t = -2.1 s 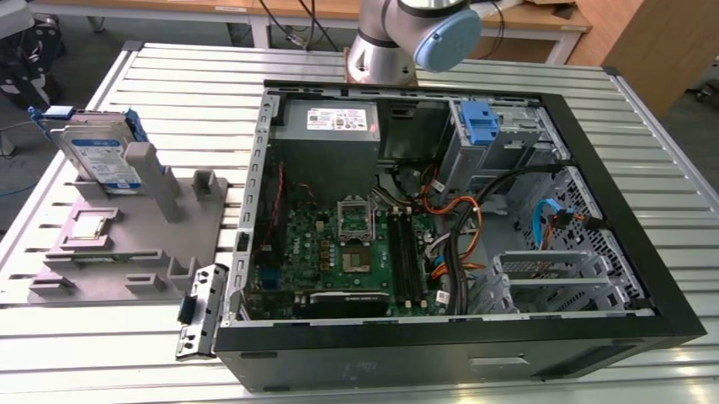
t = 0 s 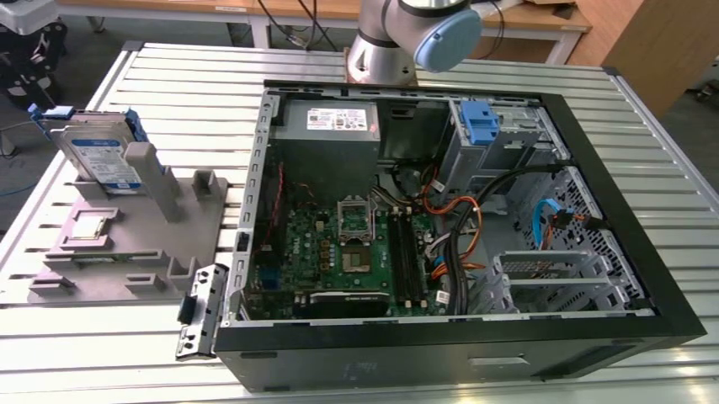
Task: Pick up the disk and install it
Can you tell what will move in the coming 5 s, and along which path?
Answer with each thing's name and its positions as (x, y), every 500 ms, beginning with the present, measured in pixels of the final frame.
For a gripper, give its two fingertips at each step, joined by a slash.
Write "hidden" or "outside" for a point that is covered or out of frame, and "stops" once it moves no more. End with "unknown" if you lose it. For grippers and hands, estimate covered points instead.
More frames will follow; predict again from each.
gripper: (48, 111)/(48, 111) (55, 111)/(54, 112) (60, 112)/(60, 112) (64, 112)/(64, 113) (66, 113)/(66, 113) stops

